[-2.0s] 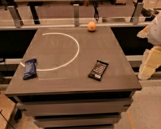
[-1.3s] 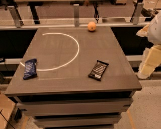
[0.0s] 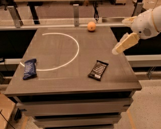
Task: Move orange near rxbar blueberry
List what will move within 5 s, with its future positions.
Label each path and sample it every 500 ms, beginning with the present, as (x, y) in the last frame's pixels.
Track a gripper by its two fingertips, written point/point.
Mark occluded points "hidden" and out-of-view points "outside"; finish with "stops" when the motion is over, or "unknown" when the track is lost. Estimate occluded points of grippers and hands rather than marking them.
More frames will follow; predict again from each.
robot gripper: (114, 52)/(123, 22) (112, 51)/(122, 21) (103, 45)/(116, 21) (96, 40)/(111, 21) (94, 38)/(109, 24) (92, 37)/(107, 25) (89, 38)/(105, 26) (86, 36)/(103, 26) (84, 36)/(100, 26) (83, 34)/(98, 25) (83, 32)/(98, 24)

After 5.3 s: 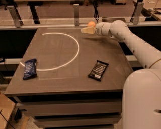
orange: (92, 26) (92, 26) (92, 26) (90, 24) (88, 22) (86, 19) (83, 17) (79, 18) (72, 22) (64, 27) (54, 36)
robot gripper: (82, 31)/(98, 24) (82, 29)/(97, 24) (83, 28)/(97, 23) (83, 26)/(94, 21) (83, 24)/(90, 19) (82, 21)/(87, 16) (79, 19)/(83, 14) (75, 20)/(79, 15) (68, 24)/(72, 19) (60, 30)/(64, 23) (51, 40)/(54, 31)

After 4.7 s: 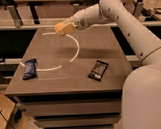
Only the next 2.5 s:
orange: (61, 29) (52, 37) (48, 40) (43, 49) (39, 57) (37, 62)
robot gripper: (57, 33)/(61, 25) (49, 41)/(52, 32) (46, 44)/(48, 35) (41, 53)/(43, 44) (37, 61)/(39, 52) (35, 67)/(36, 57)

